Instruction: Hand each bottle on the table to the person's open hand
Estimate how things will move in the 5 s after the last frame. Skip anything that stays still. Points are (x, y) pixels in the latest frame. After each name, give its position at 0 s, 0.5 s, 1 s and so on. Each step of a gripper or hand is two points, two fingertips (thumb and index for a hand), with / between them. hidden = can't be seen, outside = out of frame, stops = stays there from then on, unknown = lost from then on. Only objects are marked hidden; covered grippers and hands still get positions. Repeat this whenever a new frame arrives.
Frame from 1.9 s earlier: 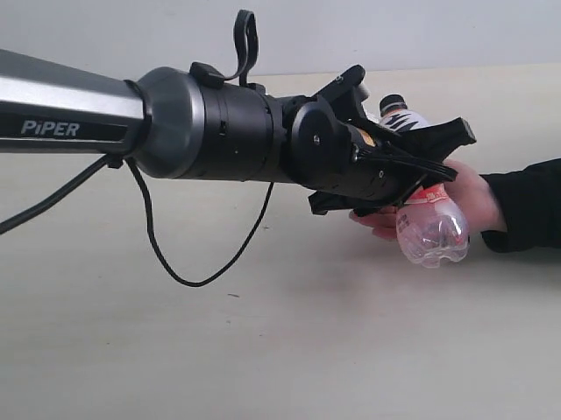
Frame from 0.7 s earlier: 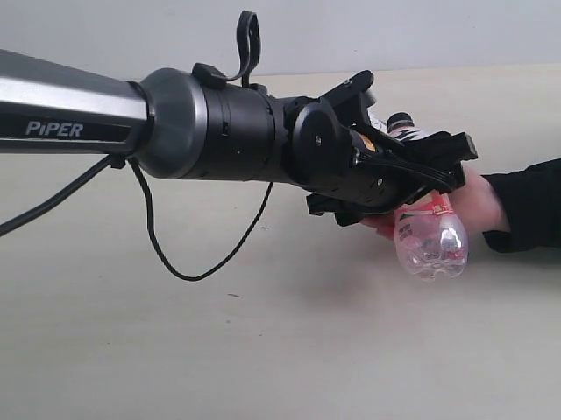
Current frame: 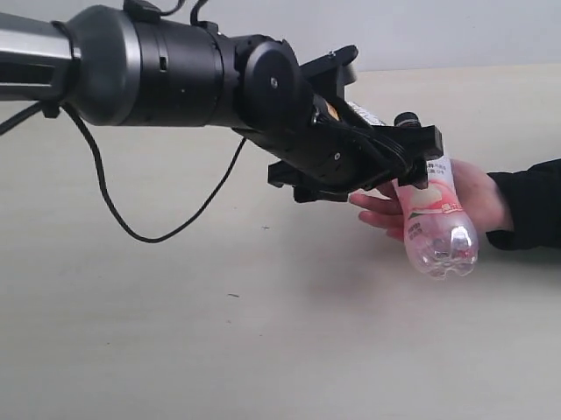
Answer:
person's hand: (394, 166)/(350, 198) outside outside (473, 144)/(461, 187) (420, 151)/(392, 181) (405, 154)/(374, 181) (403, 157)/(369, 187) (402, 160)/(368, 191) (401, 161)/(365, 194) (398, 165)/(362, 197) (397, 165)/(360, 196)
robot's left gripper: (357, 194)/(433, 183) (319, 197)/(320, 197) (46, 191)/(46, 191) outside stops
robot's right gripper: outside outside outside outside outside outside outside outside (322, 71)/(325, 68) (288, 126)/(325, 88) (282, 140)/(318, 103)

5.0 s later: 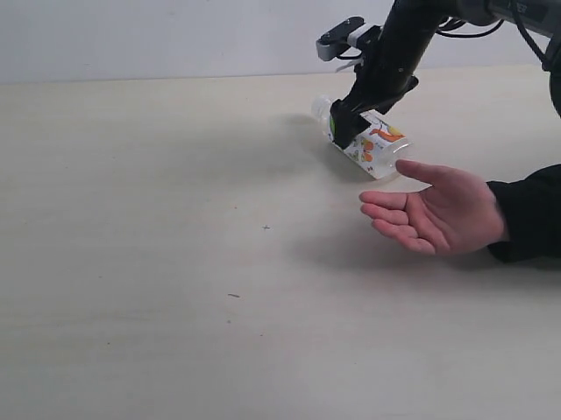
clear bottle with colorful white label: (362, 137) (363, 137) (371, 87) (380, 26) (447, 28) (502, 71) (487, 155) (464, 187) (456, 192) (450, 195) (447, 197)
person's hand: (397, 165)/(360, 196) (396, 167)/(360, 199) (395, 168)/(360, 197) (395, 169)/(360, 193) (395, 165)/(360, 186) (396, 165)/(361, 186) (397, 171)/(366, 193) (401, 172)/(370, 190) (407, 168)/(373, 181) (413, 166)/(376, 175) (417, 166)/(378, 177)
robot's right gripper: (282, 140)/(318, 103) (289, 138)/(310, 115) (281, 101)/(308, 81) (273, 4)/outside (330, 9)/outside (395, 30)/(451, 8) (386, 129)/(438, 110) (361, 172)/(409, 158) (355, 177)/(401, 163) (348, 176)/(405, 160) (346, 134)/(407, 117)

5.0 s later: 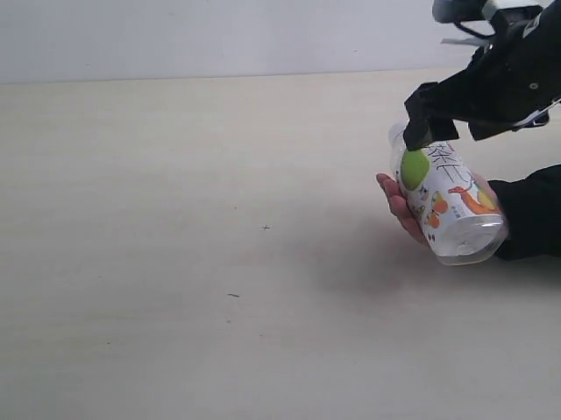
clear bottle with colorful white label: (447, 197) (458, 203) hidden hidden hidden hidden hidden hidden hidden hidden hidden
person's hand: (417, 166)/(378, 177) (431, 168)/(391, 186) outside outside outside outside outside outside outside outside outside
robot's right gripper: (346, 134)/(407, 117) outside outside outside outside outside outside outside stops

